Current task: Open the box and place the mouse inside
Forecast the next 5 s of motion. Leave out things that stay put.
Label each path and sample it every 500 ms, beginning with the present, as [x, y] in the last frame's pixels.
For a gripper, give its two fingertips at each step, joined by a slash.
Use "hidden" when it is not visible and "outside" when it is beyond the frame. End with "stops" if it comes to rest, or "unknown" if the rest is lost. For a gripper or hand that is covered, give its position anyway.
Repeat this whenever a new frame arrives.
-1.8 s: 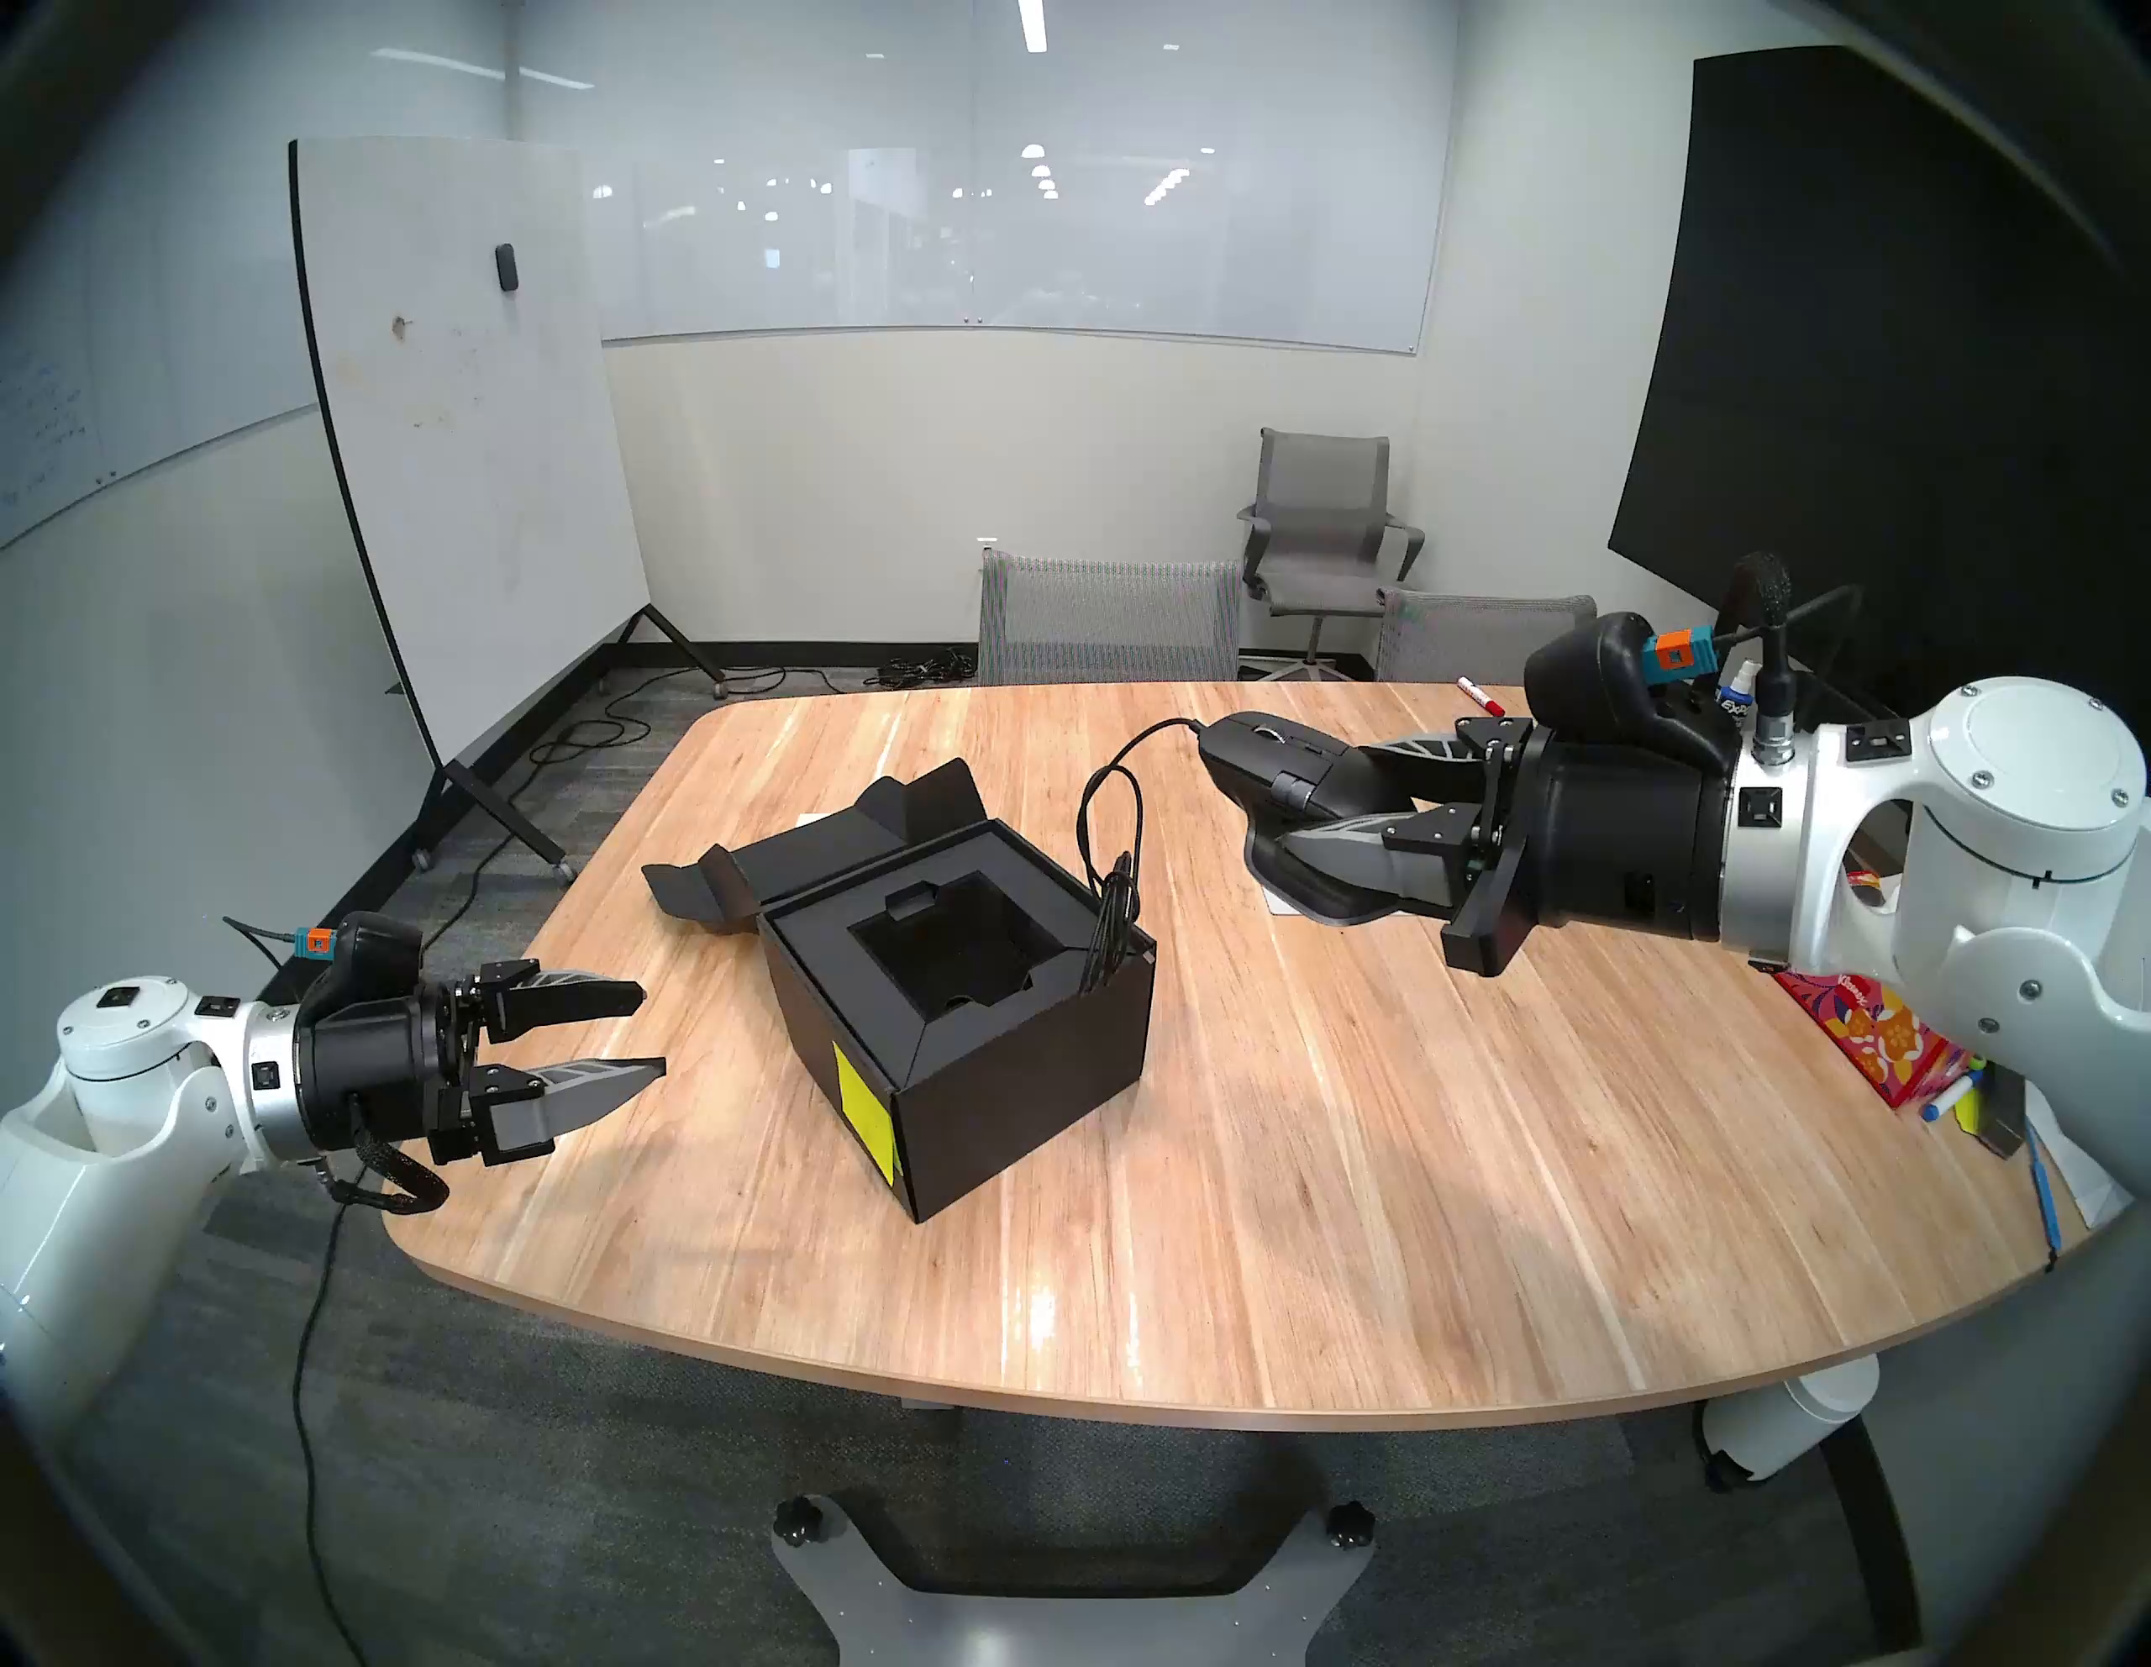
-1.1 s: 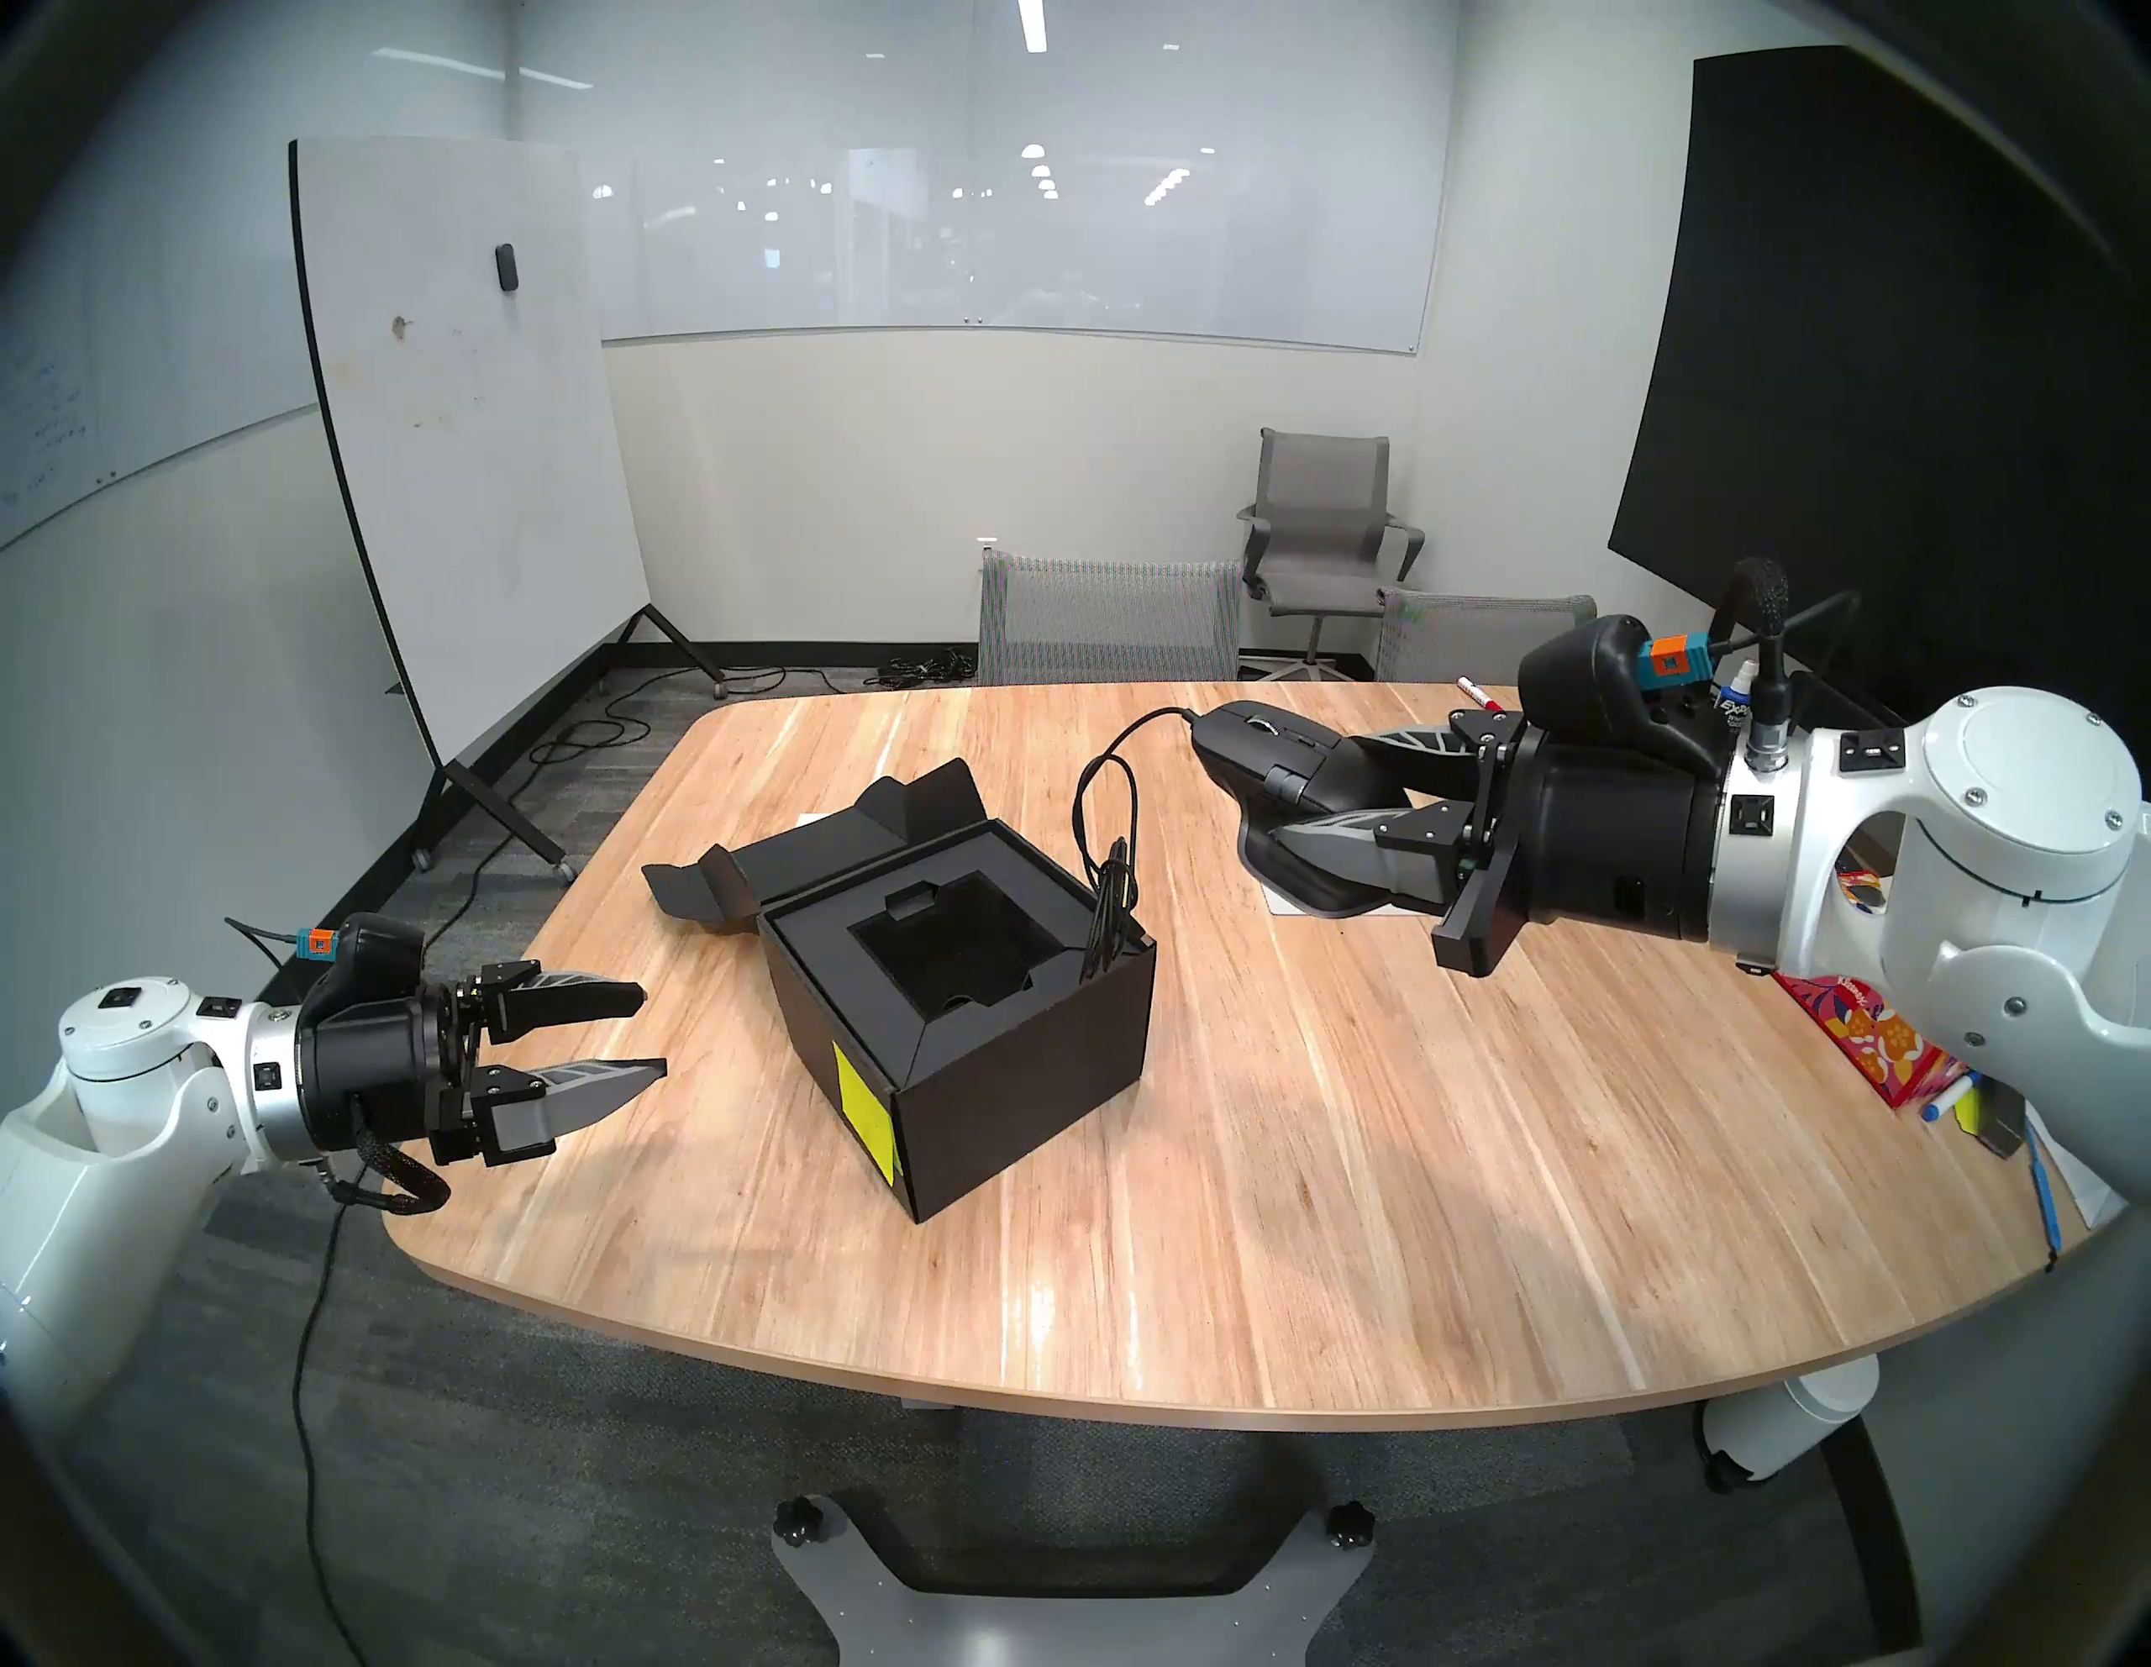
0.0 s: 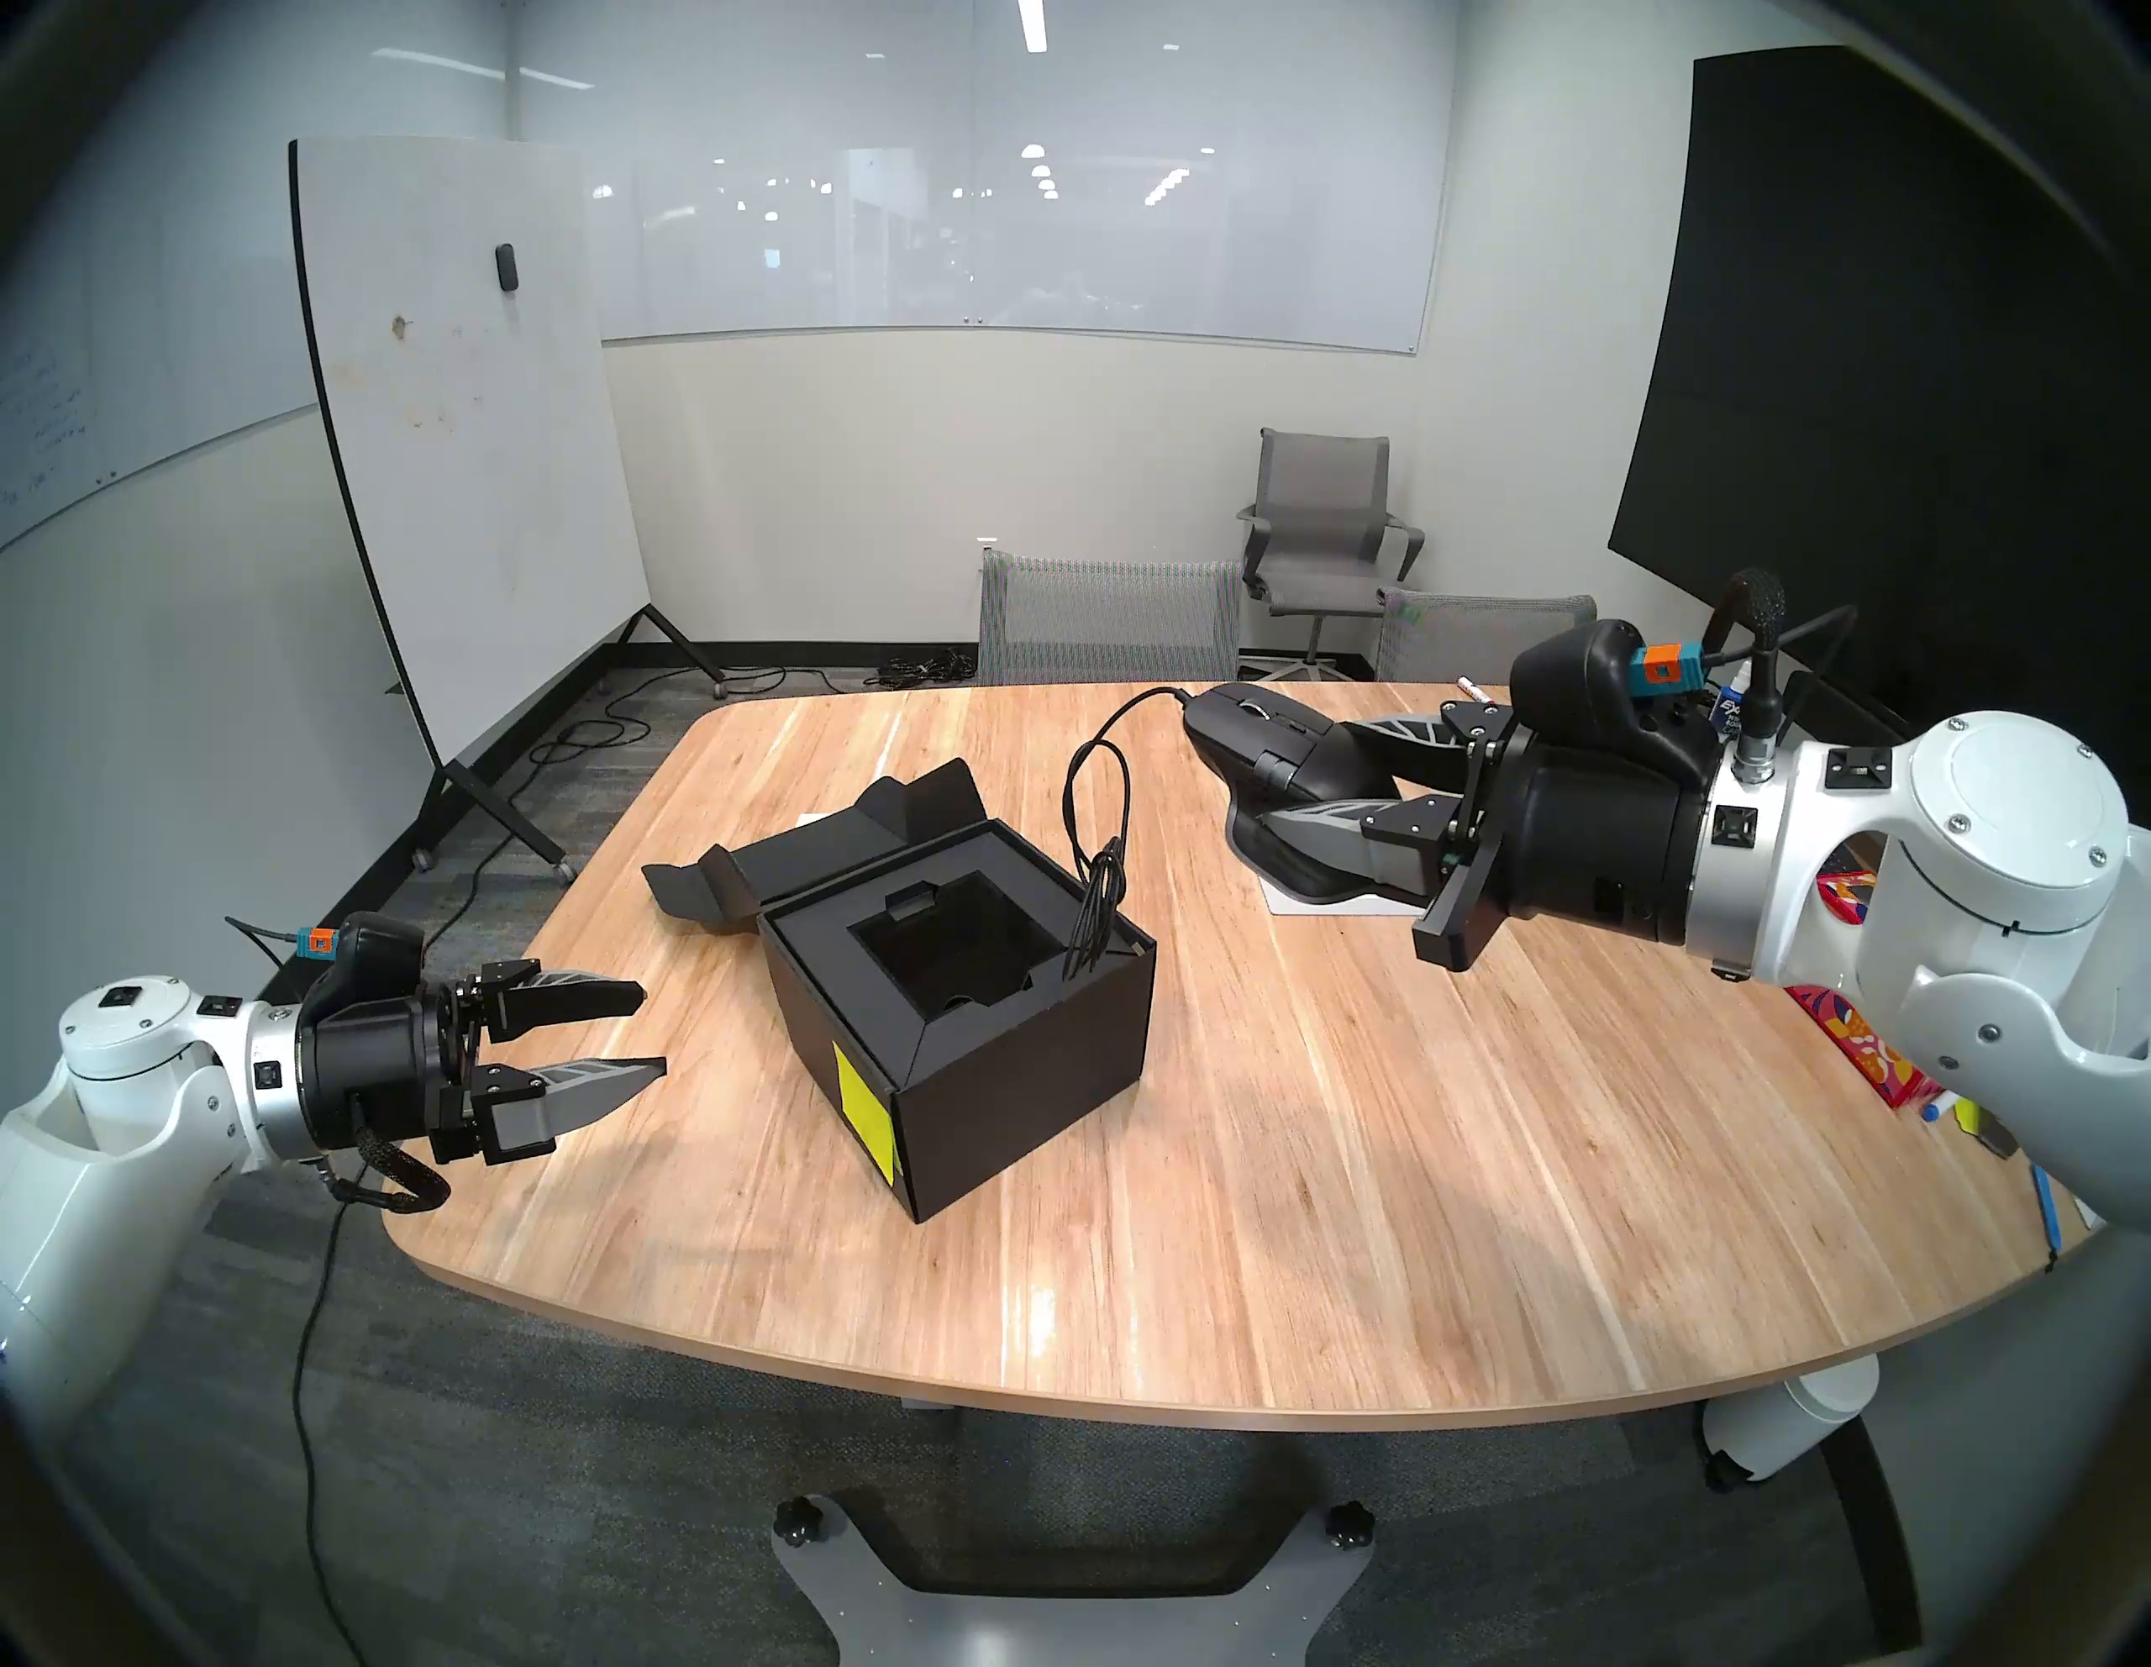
black wired mouse: [1284, 759] [1267, 759] [1237, 763] [1210, 780] [1176, 793] [1112, 800] [1047, 806] [994, 809] [963, 791] [940, 754] [913, 732]
robot's right gripper: [1319, 758]/[1281, 805] [1302, 761]/[1264, 808] [1274, 766]/[1236, 813] [1242, 787]/[1205, 832] [1207, 801]/[1170, 841] [1147, 811]/[1110, 849] [1079, 813]/[1042, 848] [1025, 817]/[989, 848] [994, 800]/[958, 828] [975, 743]/[938, 769] [935, 714]/[899, 742]

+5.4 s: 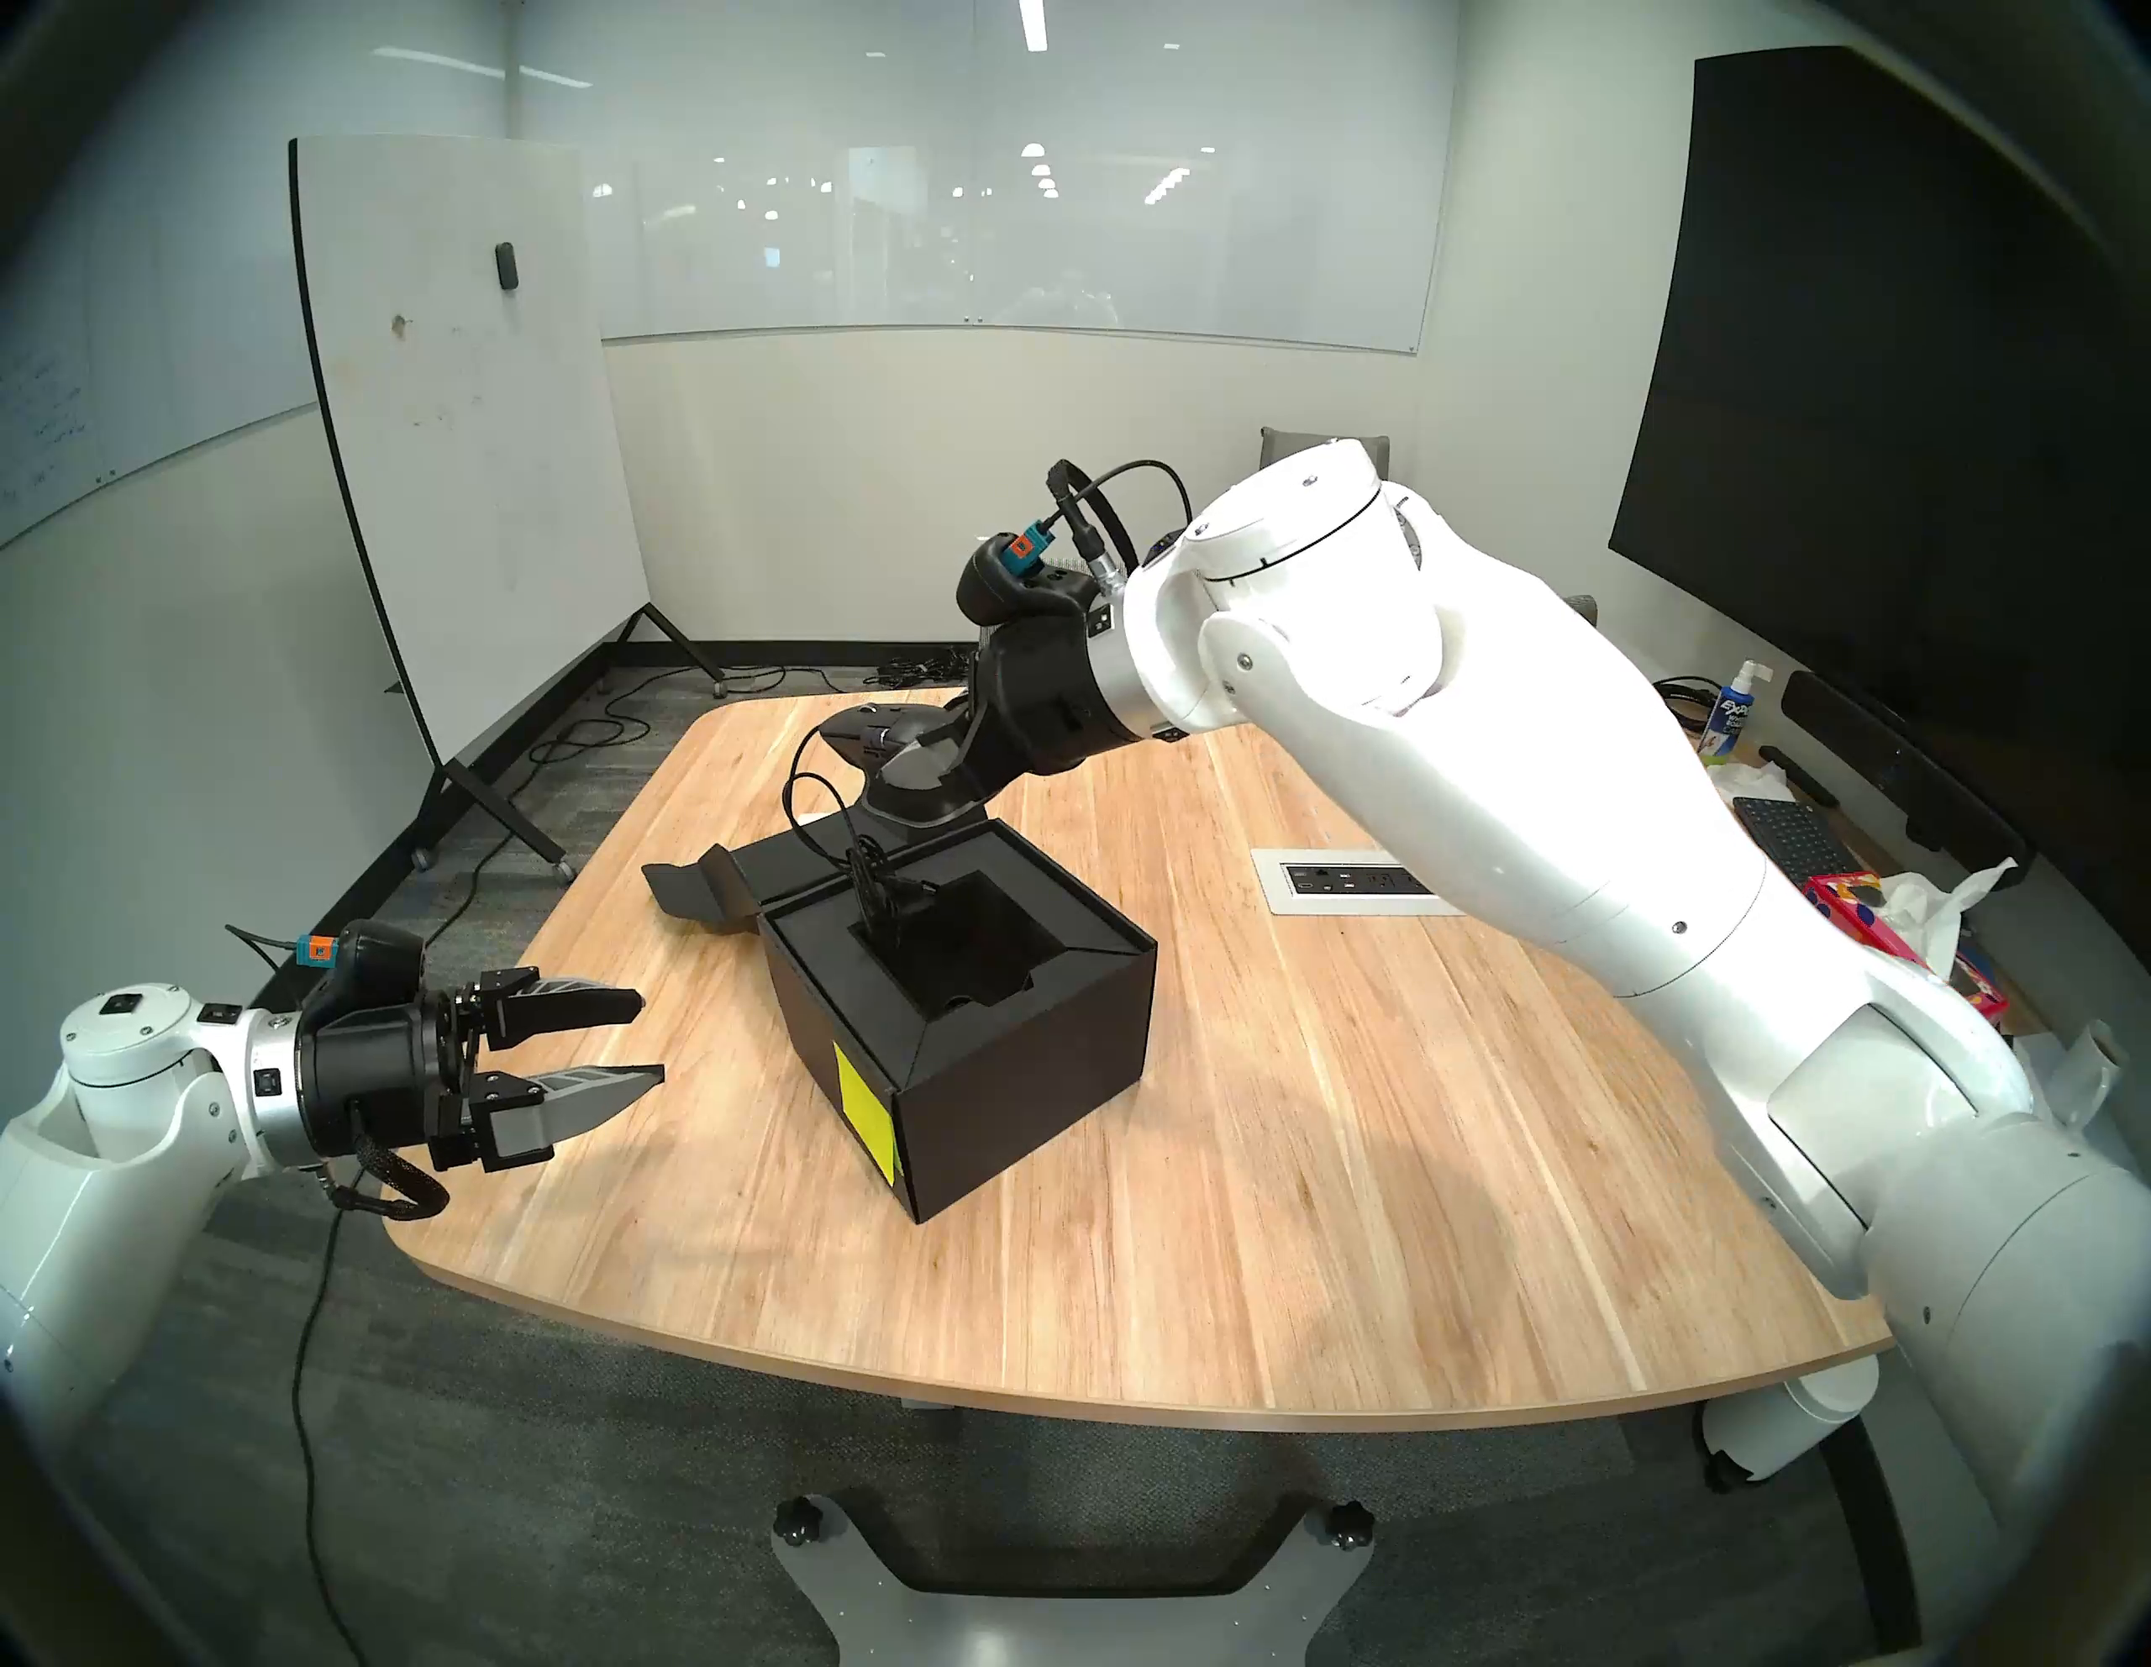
black wired mouse: [894, 743] [928, 817] [941, 864] [958, 897] [951, 914] [942, 930] [943, 942] [951, 948] stops
robot's right gripper: [930, 734]/[899, 767] [967, 803]/[943, 841] [989, 844]/[965, 881] [1007, 879]/[983, 915] [1002, 888]/[976, 920] [986, 911]/[961, 943] [976, 927]/[948, 964] [995, 907]/[942, 977] [1001, 899]/[947, 971] [994, 903]/[967, 938] [1004, 925]/[986, 949]

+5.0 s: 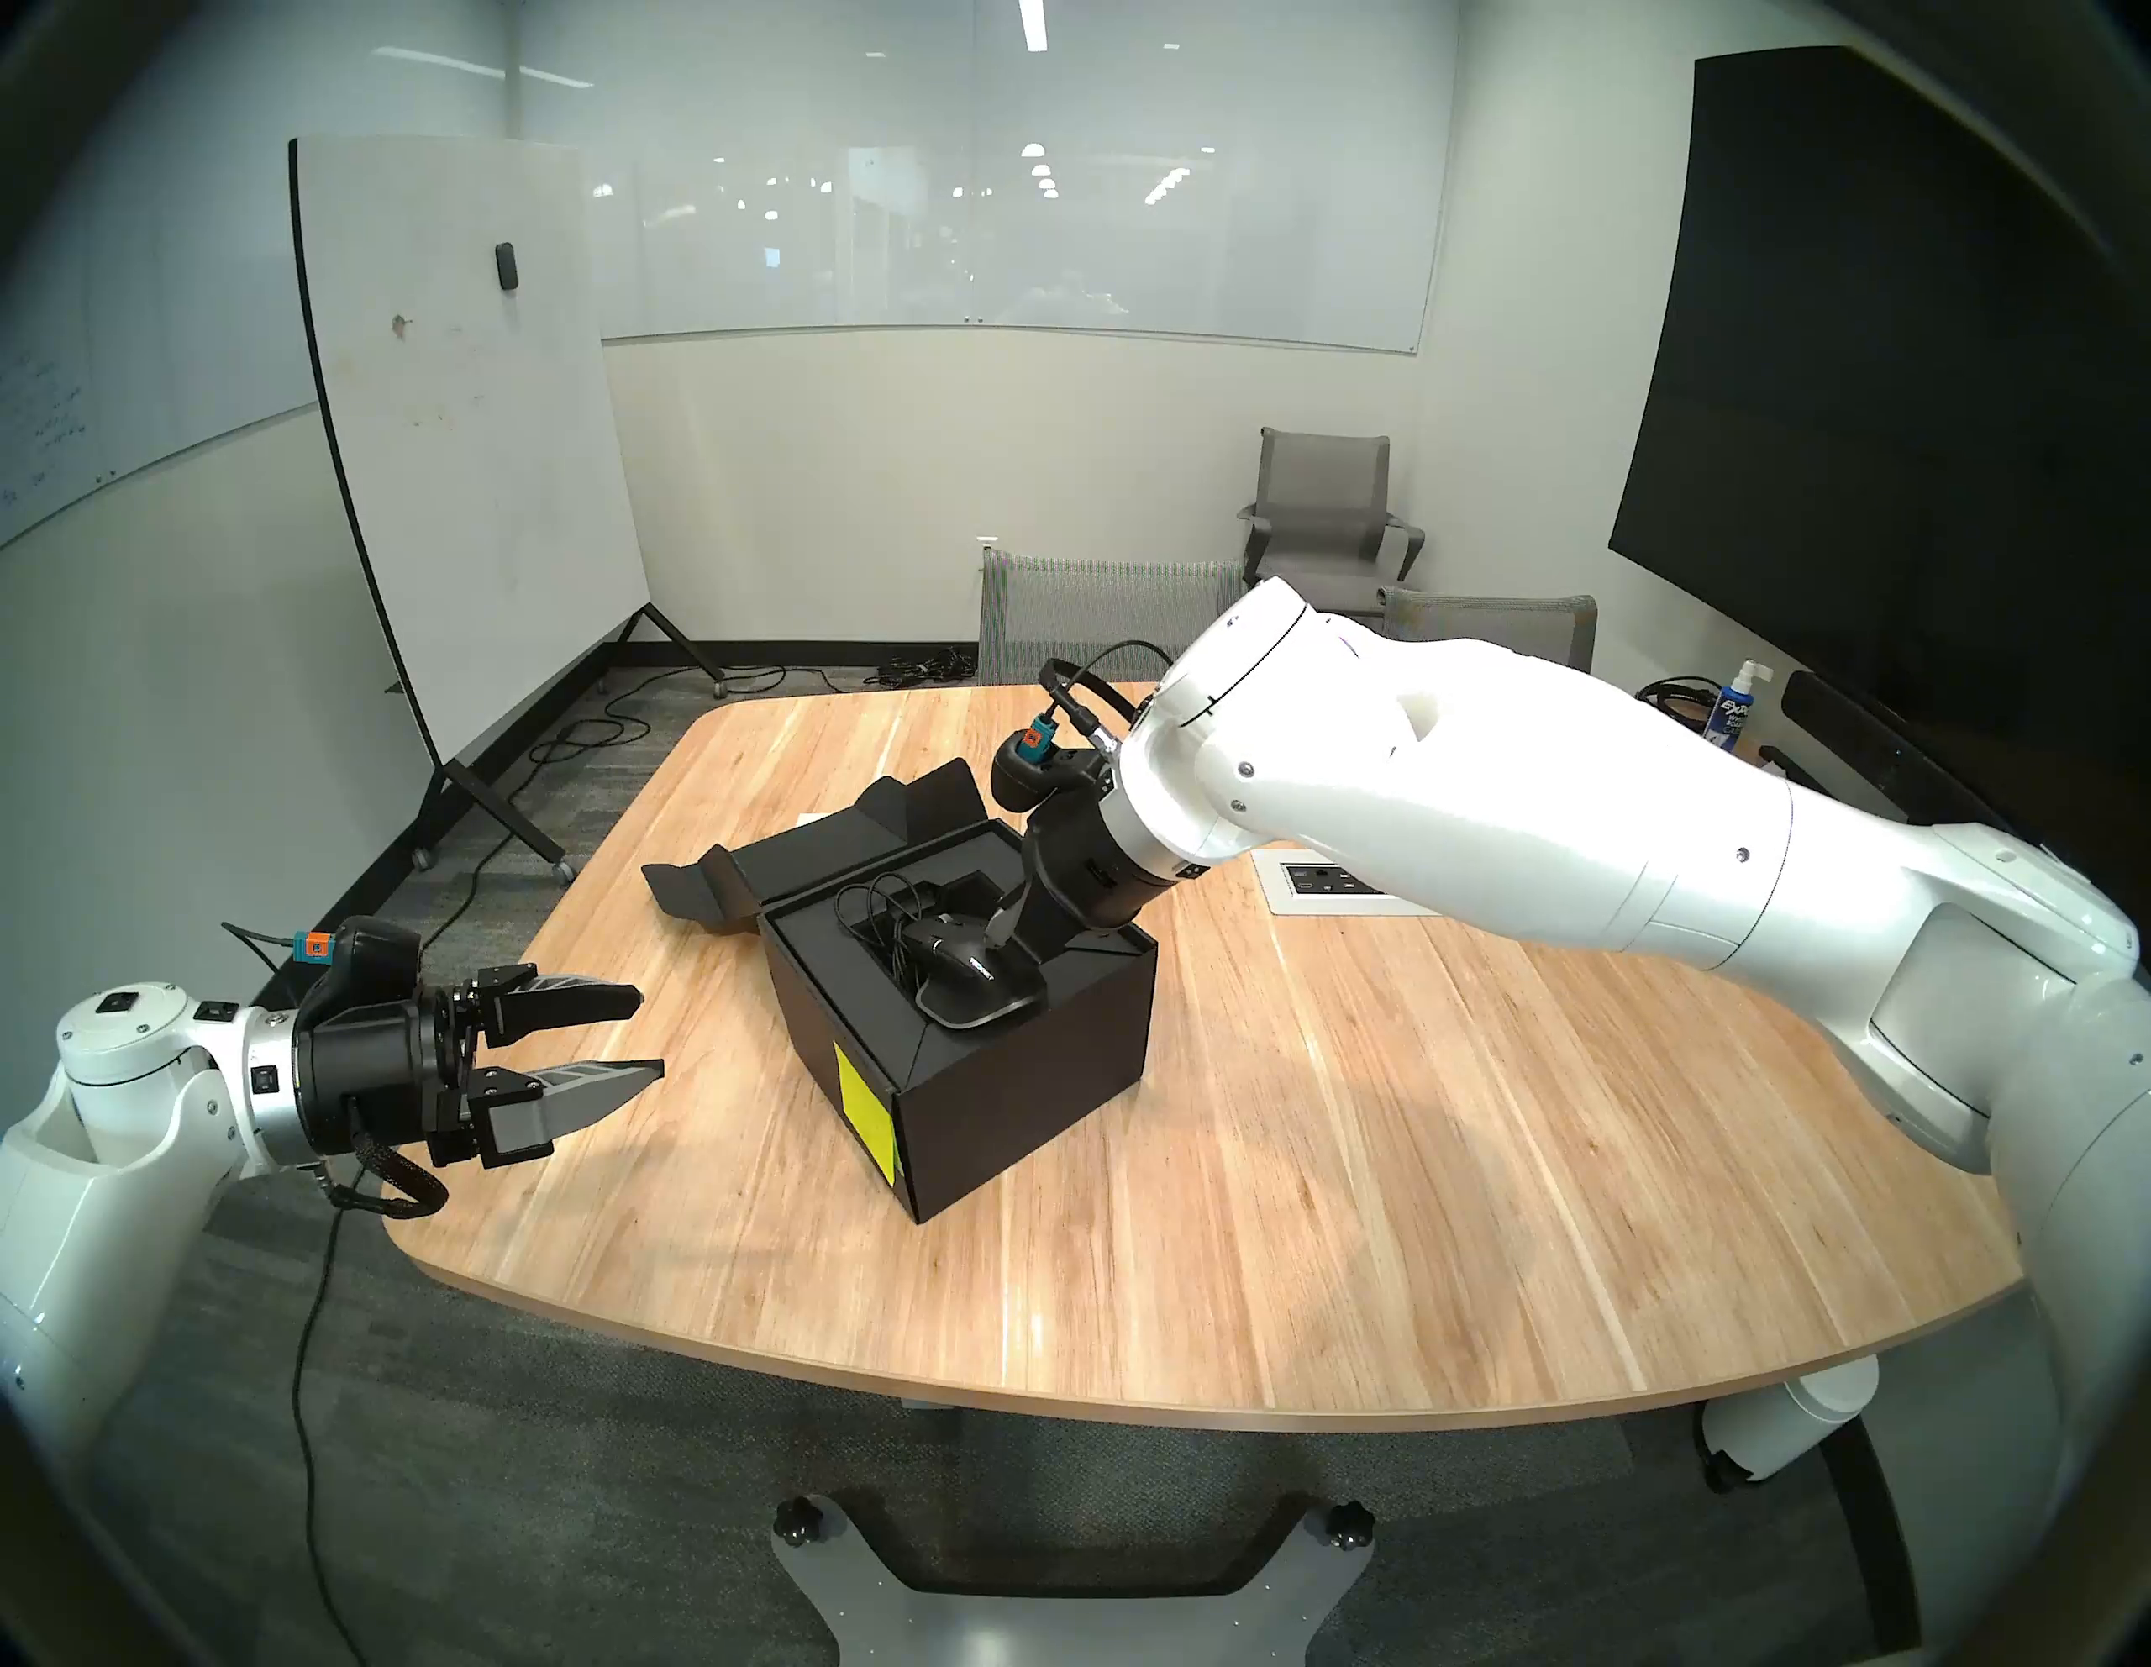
black wired mouse: [958, 955] [961, 957] [953, 961] [935, 950] [936, 950] [938, 951] [938, 951] [938, 951] [934, 949] [926, 943] [918, 938]
robot's right gripper: [1004, 925]/[986, 949] [1011, 955]/[1009, 958] [1012, 959]/[1010, 962] [1001, 959]/[999, 962] [1008, 966]/[1006, 968] [1008, 921]/[1006, 923] [987, 911]/[985, 914] [969, 929]/[967, 932] [987, 962]/[985, 965] [963, 959]/[961, 962] [953, 957]/[950, 960]

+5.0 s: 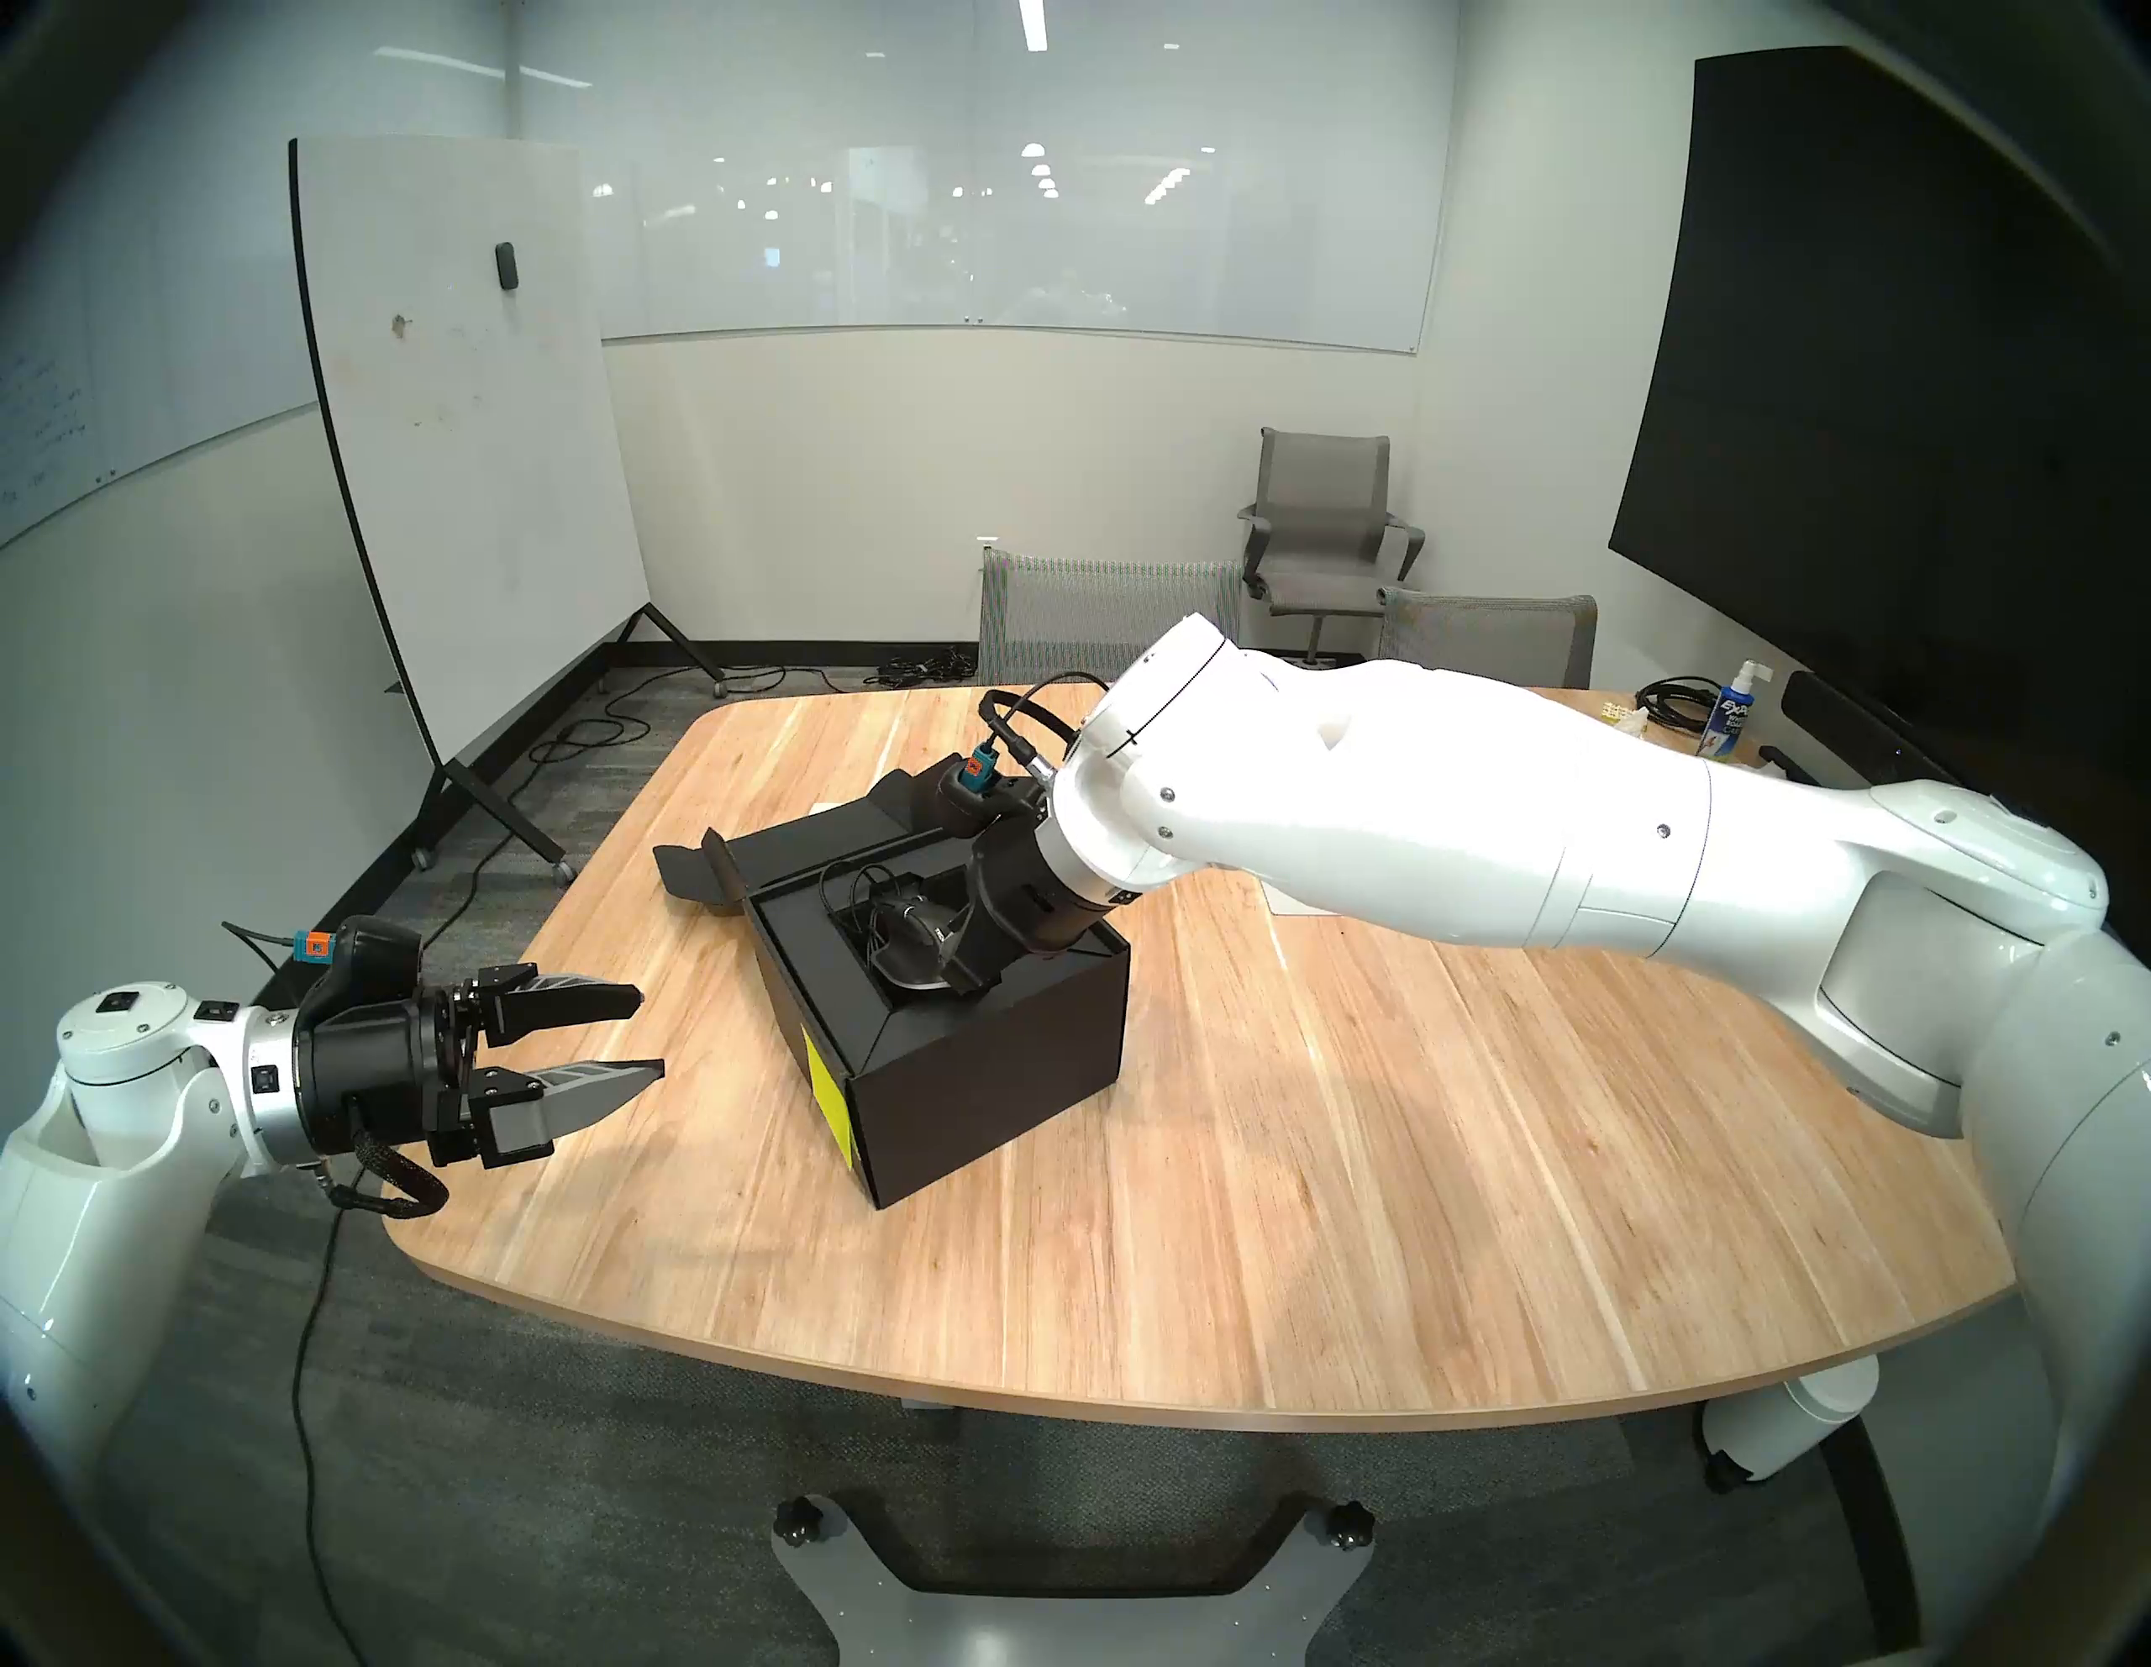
robot's right gripper: [953, 957]/[950, 960] [977, 935]/[975, 938] [992, 897]/[990, 900] [1041, 936]/[1039, 940] [1117, 1009]/[1114, 1013] [1250, 1006]/[1181, 1105] [1346, 1033]/[1270, 1124] [1370, 1061]/[1287, 1140] [1334, 1114]/[1253, 1196] [1289, 1110]/[1209, 1204] [1287, 1101]/[1210, 1204]

